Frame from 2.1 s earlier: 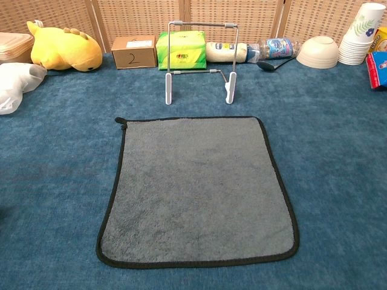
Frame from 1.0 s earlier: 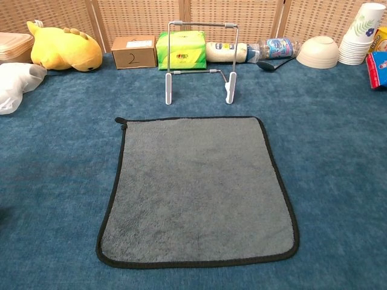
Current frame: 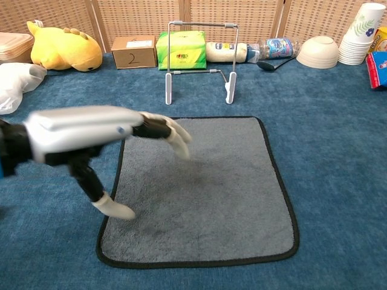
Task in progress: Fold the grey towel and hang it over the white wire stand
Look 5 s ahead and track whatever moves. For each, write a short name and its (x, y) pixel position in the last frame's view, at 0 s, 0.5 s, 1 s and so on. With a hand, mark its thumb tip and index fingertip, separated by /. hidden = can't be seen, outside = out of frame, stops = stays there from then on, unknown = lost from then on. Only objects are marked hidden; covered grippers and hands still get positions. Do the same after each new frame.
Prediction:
grey and blue towel: (197, 191) (197, 191) (197, 191) (197, 191) (197, 190) (197, 186) (197, 185) (198, 183) (197, 178) (197, 168) (196, 157)
left robot hand: (134, 216)/(187, 158) (176, 256)/(227, 199) (199, 270)/(246, 211) (205, 268)/(252, 207) (205, 255)/(247, 195) (201, 239)/(236, 186) (201, 234)/(215, 208) (202, 222)/(204, 210) (199, 202)/(197, 193) (196, 167)/(195, 160) (198, 140)/(197, 134)

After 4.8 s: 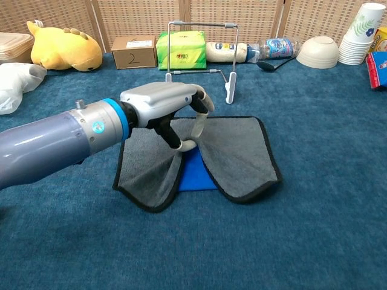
grey and blue towel: (196, 160) (197, 152) (197, 148) stops
left robot hand: (196, 143)/(195, 137) (201, 136)/(201, 129) (204, 130)/(204, 124) (203, 133)/(216, 108) (198, 132)/(222, 82) (170, 144)/(197, 99) (150, 162)/(177, 123) (154, 164)/(170, 139) (161, 153)/(159, 145) (150, 157)/(167, 137) (150, 160)/(161, 147)

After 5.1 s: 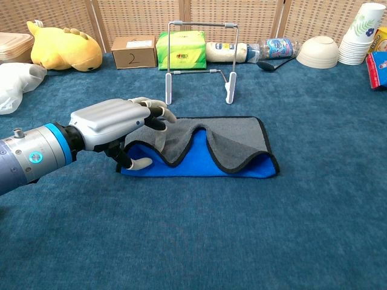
grey and blue towel: (197, 147) (197, 147) (197, 147) (197, 147) (193, 143) stops
left robot hand: (151, 161)/(158, 150) (148, 154)/(144, 146) (145, 136)/(139, 130) (140, 134)/(134, 128) (133, 129)/(127, 122) (135, 129)/(145, 95) (132, 122)/(144, 80) (128, 124)/(142, 84) (119, 121)/(133, 82) (85, 114)/(99, 77) (24, 112)/(38, 75)

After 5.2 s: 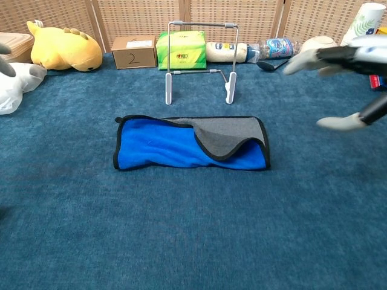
left robot hand: (0, 112)/(14, 75) (0, 121)/(14, 84) (1, 119)/(25, 83) (0, 120)/(25, 84) (0, 119)/(23, 82) (0, 118)/(21, 82) (0, 118)/(20, 80) (0, 115)/(20, 77) (0, 113)/(18, 75) stops
right robot hand: (318, 123)/(285, 72) (257, 147)/(226, 100) (249, 158)/(220, 114) (241, 160)/(213, 117) (236, 155)/(210, 113) (233, 143)/(211, 102) (240, 134)/(224, 97) (244, 128)/(231, 92) (244, 129)/(231, 93) (244, 134)/(229, 95) (249, 129)/(235, 91)

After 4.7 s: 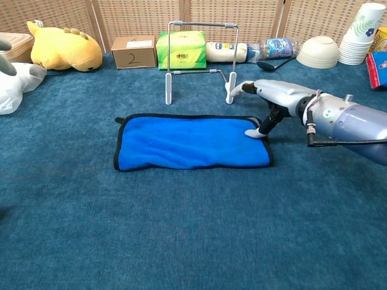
left robot hand: (0, 113)/(15, 74) (0, 114)/(16, 76) (0, 115)/(23, 76) (0, 115)/(24, 77) (2, 116)/(26, 78) (10, 125)/(39, 86) (45, 133)/(77, 96) (83, 138)/(120, 104) (105, 145)/(141, 111) (119, 146)/(156, 114) (125, 144)/(163, 111)
right robot hand: (246, 132)/(232, 94) (252, 127)/(238, 89) (251, 129)/(235, 89) (264, 140)/(246, 96) (282, 141)/(263, 98) (305, 112)/(288, 63) (341, 91)/(328, 36) (370, 83)/(359, 24) (379, 86)/(368, 25) (386, 86)/(378, 24) outside

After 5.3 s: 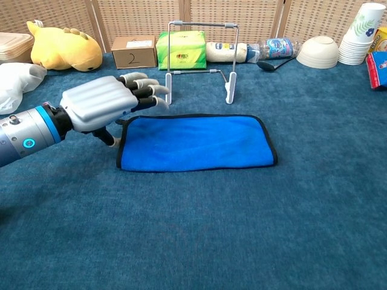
grey and blue towel: (197, 143) (197, 143) (197, 143) (197, 143) (197, 143) (197, 143) (198, 142) (197, 140) (191, 124) (168, 79) (147, 42)
left robot hand: (129, 142)/(167, 109) (127, 141)/(161, 109) (128, 143)/(160, 113) (133, 142)/(166, 115) (135, 138)/(165, 114) (135, 136)/(159, 117) (141, 132)/(158, 121) (144, 122)/(152, 116) (143, 89)/(148, 84) (140, 53)/(147, 46) outside

